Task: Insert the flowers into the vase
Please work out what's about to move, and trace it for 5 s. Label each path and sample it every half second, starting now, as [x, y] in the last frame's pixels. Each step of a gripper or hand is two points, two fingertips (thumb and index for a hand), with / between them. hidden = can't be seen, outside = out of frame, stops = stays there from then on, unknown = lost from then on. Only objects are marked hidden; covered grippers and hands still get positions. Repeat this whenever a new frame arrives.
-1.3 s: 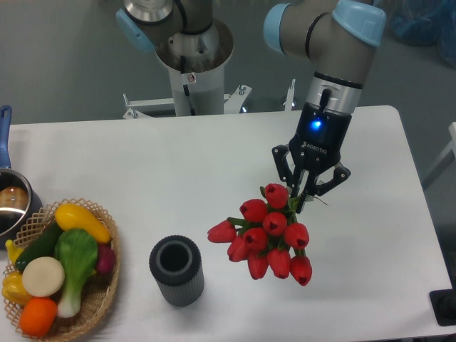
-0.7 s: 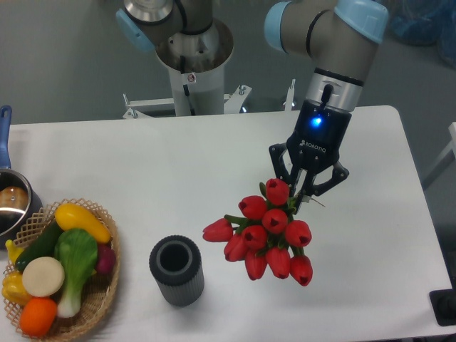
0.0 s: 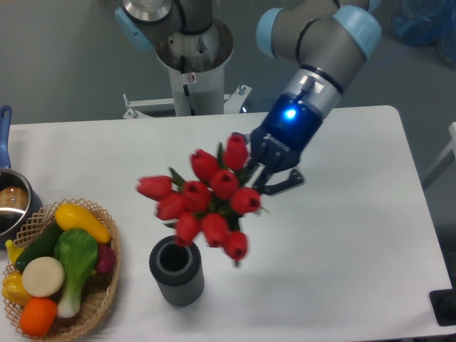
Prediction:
red tulip bouquet: [205, 197] [152, 170] [144, 145] [149, 155] [154, 165] [155, 178] [157, 190] [158, 203] [156, 216] [153, 223] [156, 231]
gripper: [235, 208]/[227, 202] [184, 206]/[177, 199] [162, 189]/[157, 182] [164, 205]/[159, 198] [165, 213]/[160, 206] [164, 220]/[160, 215] [167, 229]/[163, 223] [168, 238]/[164, 232] [169, 246]/[165, 239] [165, 249]/[161, 243] [165, 257]/[161, 251]

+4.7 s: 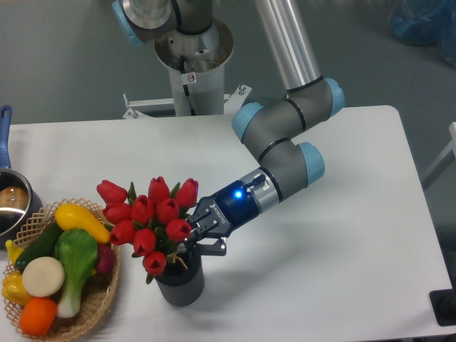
red tulip bouquet: [152, 227] [157, 233] [160, 236] [159, 239] [155, 244] [152, 252] [159, 255] [159, 255] [159, 255] [159, 255] [145, 238]
dark gray ribbed vase: [179, 271] [180, 271] [180, 271] [180, 271] [180, 272] [182, 273] [182, 274] [182, 274] [182, 274] [182, 274] [170, 259]
human hand: outside outside outside outside outside outside outside outside outside [161, 304]/[216, 280] [153, 292]/[203, 268]
gripper: [163, 253]/[159, 246] [169, 258]/[165, 252] [170, 260]/[166, 253] [170, 261]/[164, 250] [174, 262]/[164, 245] [186, 266]/[168, 238] [201, 265]/[176, 231] [240, 239]/[208, 207] [273, 208]/[238, 183] [337, 162]/[297, 148] [354, 123]/[317, 110]

